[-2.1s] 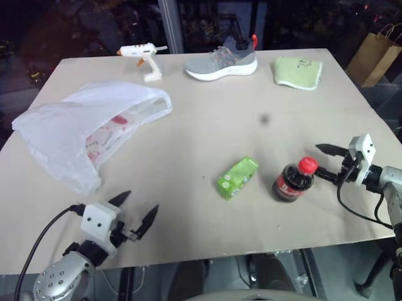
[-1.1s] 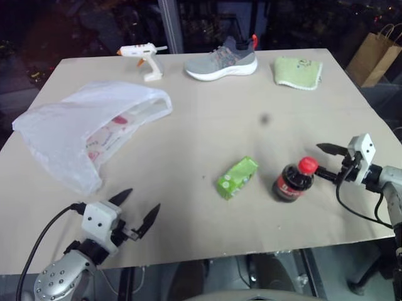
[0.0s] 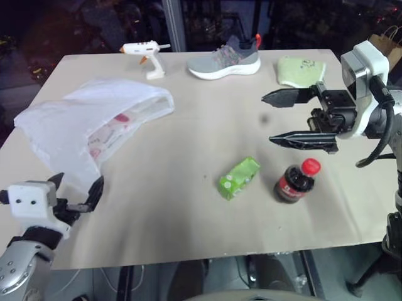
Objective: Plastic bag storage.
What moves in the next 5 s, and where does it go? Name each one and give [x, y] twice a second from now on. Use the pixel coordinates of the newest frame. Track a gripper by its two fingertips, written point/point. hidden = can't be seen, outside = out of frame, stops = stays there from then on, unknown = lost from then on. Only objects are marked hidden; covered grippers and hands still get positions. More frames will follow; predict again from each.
white plastic bag: [87, 127] [89, 126] [95, 123] [101, 121] [106, 121] [116, 119] [157, 117] [195, 115] [198, 117] [193, 120] [188, 121]
cola bottle with red cap: [295, 182] [295, 182] [295, 182] [295, 182] [294, 171] [286, 144] [278, 130] [268, 118] [248, 124] [239, 132] [227, 135]
green drink carton: [238, 178] [238, 178] [238, 178] [238, 178] [238, 178] [238, 178] [238, 178] [238, 178] [234, 182] [227, 188] [222, 193]
left gripper: [63, 173]/[102, 176] [88, 171]/[110, 169] [112, 159]/[116, 160] [131, 154]/[135, 155] [150, 148]/[154, 150] [183, 132]/[187, 134] [212, 124]/[216, 126] [224, 123]/[228, 125] [220, 128]/[224, 131] [210, 140]/[214, 142] [203, 153]/[206, 155]
right gripper: [261, 99]/[269, 139] [259, 109]/[263, 148] [280, 129]/[283, 164] [309, 150]/[309, 181] [291, 160]/[283, 187] [281, 138]/[269, 157] [270, 127]/[261, 136] [259, 118]/[254, 115] [238, 124]/[234, 118] [231, 130]/[227, 124] [220, 132]/[217, 127]

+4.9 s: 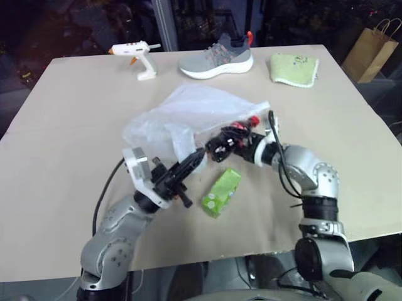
cola bottle with red cap: [231, 139] [209, 120] [195, 126] [176, 130] [171, 130] [171, 130] [171, 130] [171, 130] hidden hidden [171, 130]
green drink carton: [222, 193] [222, 193] [222, 193] [222, 193] [222, 193] [222, 193] [222, 193] [222, 190] [214, 154] [201, 128] [193, 134]
left gripper: [202, 149]/[205, 151] [207, 170]/[211, 173] [209, 170]/[213, 172] [196, 158]/[200, 160] [179, 153]/[183, 155] [176, 152]/[180, 154] [177, 156]/[181, 158] [179, 152]/[183, 155] [187, 154]/[191, 157] [196, 157]/[200, 159] [193, 153]/[197, 156]
right gripper: [225, 135]/[221, 130] [202, 118]/[199, 114] [189, 118]/[185, 123] [247, 121]/[236, 127] [249, 143]/[248, 162] [219, 160]/[237, 187] [215, 177]/[235, 196] [223, 179]/[230, 191] [217, 141]/[218, 150] [202, 111]/[197, 115] [254, 117]/[243, 139]

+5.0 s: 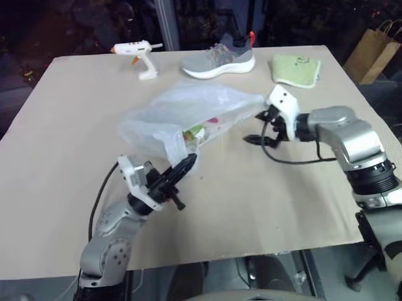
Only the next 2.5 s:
white plastic bag: [187, 118] [185, 118] [190, 116] [220, 82] [225, 81] [207, 109]
green drink carton: [193, 134] [193, 134] [197, 131] [215, 110] hidden hidden
left gripper: [193, 153]/[197, 156] [189, 153]/[193, 156] [188, 148]/[192, 150] [168, 1]/[173, 4] [142, 26]/[153, 30] [139, 65]/[158, 74]
right gripper: [254, 117]/[243, 139] [259, 89]/[244, 103] [259, 101]/[254, 104] [305, 37]/[301, 40] [320, 35]/[315, 42] [317, 74]/[310, 85]

